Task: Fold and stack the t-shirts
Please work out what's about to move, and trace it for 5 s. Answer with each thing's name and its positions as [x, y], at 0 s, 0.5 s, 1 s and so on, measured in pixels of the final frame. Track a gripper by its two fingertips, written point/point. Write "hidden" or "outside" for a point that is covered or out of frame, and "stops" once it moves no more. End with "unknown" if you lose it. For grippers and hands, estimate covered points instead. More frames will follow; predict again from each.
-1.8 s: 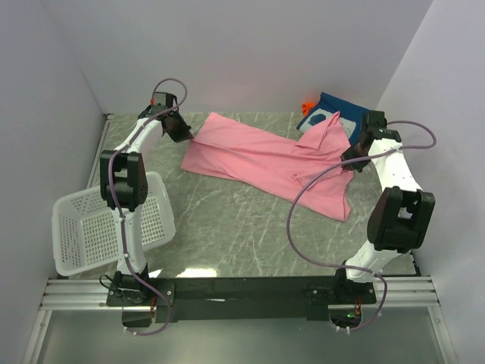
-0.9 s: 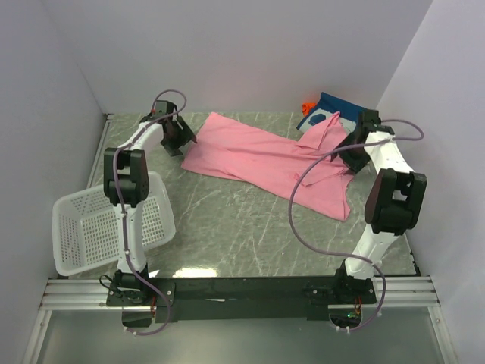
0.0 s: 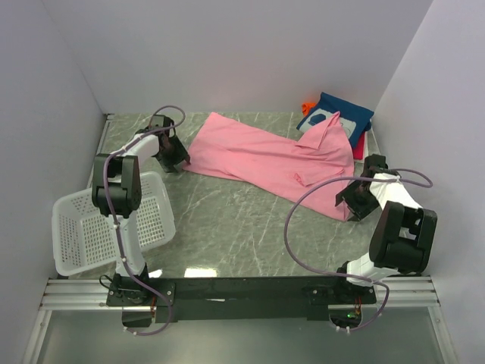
pink t-shirt: [276, 162] [276, 162] [277, 162] [277, 163] [277, 167] [277, 167] [277, 167] [277, 167] [276, 170] [276, 173] [276, 177]
white plastic basket: [114, 224] [114, 224] [114, 224] [114, 224] [114, 224] [114, 224] [114, 224] [114, 224] [114, 224] [112, 227] [107, 231]
robot's left gripper: [178, 171]/[189, 163] [182, 169]/[187, 165] [187, 162]/[187, 162] [182, 165]/[182, 165] [171, 170]/[178, 165] [180, 163]/[189, 158] [181, 171]/[189, 167] [185, 169]/[185, 169] [181, 168]/[181, 168] [179, 178]/[179, 178] [174, 183]/[182, 179]
robot's right gripper: [338, 206]/[349, 219] [339, 212]/[346, 220] [342, 217]/[342, 217] [348, 217]/[348, 217] [349, 223]/[349, 223] [348, 224]/[348, 224] [348, 224]/[348, 224] [348, 224]/[348, 224] [350, 226]/[350, 226] [355, 228]/[355, 228] [358, 230]/[358, 230]

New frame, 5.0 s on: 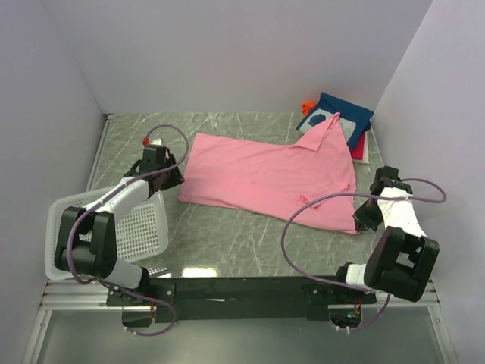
robot's left gripper: [174, 182]/[183, 179] [178, 190]/[189, 186] [180, 196]/[188, 193] [180, 192]/[187, 190] [184, 192]/[184, 192] [182, 188]/[182, 188] [179, 195]/[179, 195] [174, 198]/[186, 194] [178, 186]/[196, 180] [188, 190]/[206, 186] [188, 191]/[205, 187]
robot's right gripper: [359, 231]/[359, 231] [359, 231]/[359, 231] [359, 230]/[359, 230] [359, 230]/[359, 230] [359, 230]/[359, 230] [359, 230]/[359, 230] [362, 233]/[362, 233] [359, 230]/[370, 240] [329, 205]/[342, 215] [309, 203]/[320, 211] [310, 208]/[316, 212]

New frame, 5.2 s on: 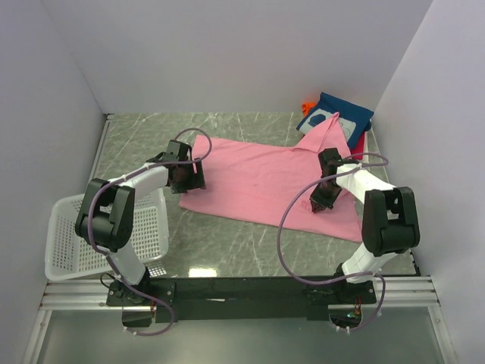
pink t-shirt: [277, 183] [277, 183] [277, 182] [277, 182] [277, 182] [276, 185] [272, 197] [268, 210] [267, 213] stops
robot's left gripper: [188, 191]/[205, 187] [187, 191]/[204, 187] [186, 190]/[203, 186] [186, 189]/[203, 186] [192, 177]/[209, 174] [195, 184]/[212, 182] [191, 194]/[207, 191] [182, 210]/[199, 206] [191, 186]/[209, 182] [197, 187]/[213, 184] [195, 191]/[212, 189]
robot's right gripper: [314, 211]/[314, 211] [314, 199]/[314, 199] [308, 189]/[308, 189] [299, 181]/[310, 185] [298, 185]/[313, 193] [296, 201]/[310, 210] [297, 222]/[310, 232] [303, 238]/[316, 250] [310, 211]/[324, 223] [314, 211]/[327, 222] [317, 214]/[330, 225]

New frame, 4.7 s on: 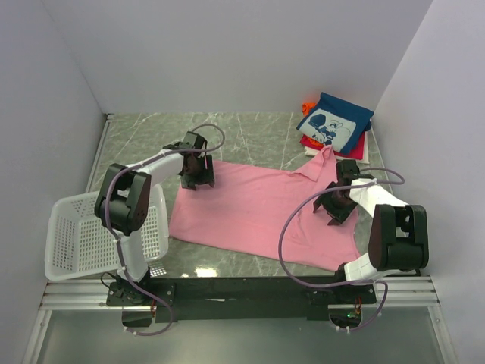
robot's left gripper: [196, 189]/[213, 186] [193, 195]/[210, 192] [192, 198]/[209, 194] [196, 172]/[212, 167] [182, 167]/[197, 161] [182, 166]/[198, 160] [182, 166]/[198, 160] [180, 166]/[194, 161] [185, 171]/[195, 168] [186, 167]/[192, 165] [191, 163]/[191, 163]
robot's right gripper: [316, 212]/[329, 223] [317, 218]/[330, 229] [321, 227]/[335, 238] [324, 184]/[337, 194] [321, 158]/[333, 167] [321, 153]/[333, 160] [326, 158]/[329, 160] stops

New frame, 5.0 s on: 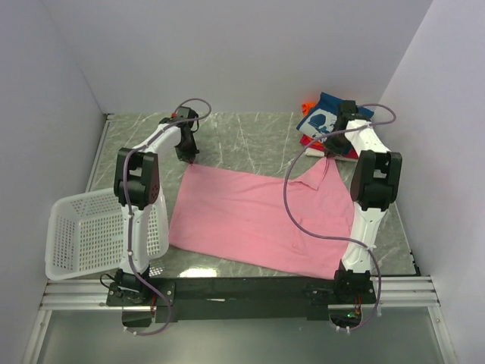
pink t-shirt: [268, 220] [270, 204] [269, 198] [269, 204] [268, 208] [268, 211] stops
robot's left gripper: [192, 163]/[192, 163] [198, 150]/[198, 150] [196, 143]/[196, 143] [192, 152]/[192, 152] [183, 160]/[183, 160] [181, 170]/[181, 170] [176, 171]/[176, 171] [170, 172]/[183, 168] [180, 170]/[195, 166] stops
robot's right gripper: [327, 157]/[327, 157] [333, 135]/[333, 135] [334, 150]/[334, 150] [335, 175]/[335, 175] [337, 187]/[337, 187] [336, 202]/[336, 202] [335, 211]/[335, 211] [333, 220]/[338, 225] [311, 201]/[318, 205] [287, 221]/[294, 223] [296, 229]/[303, 231]

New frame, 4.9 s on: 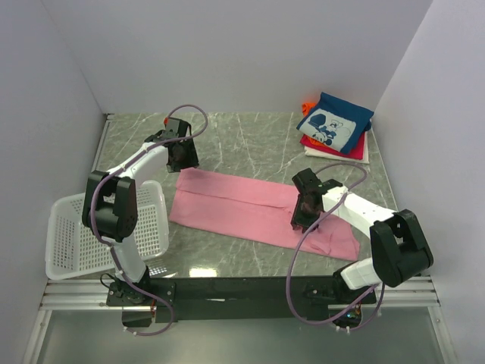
robot's right gripper: [295, 228]/[302, 230] [304, 231]/[312, 233] [311, 230]/[312, 230] [316, 227]/[316, 227] [314, 225]/[314, 225] [311, 233]/[316, 235] [312, 235]/[312, 235] [317, 218]/[317, 218] [317, 194]/[324, 196] [310, 219]/[315, 221] [305, 221]/[310, 222]

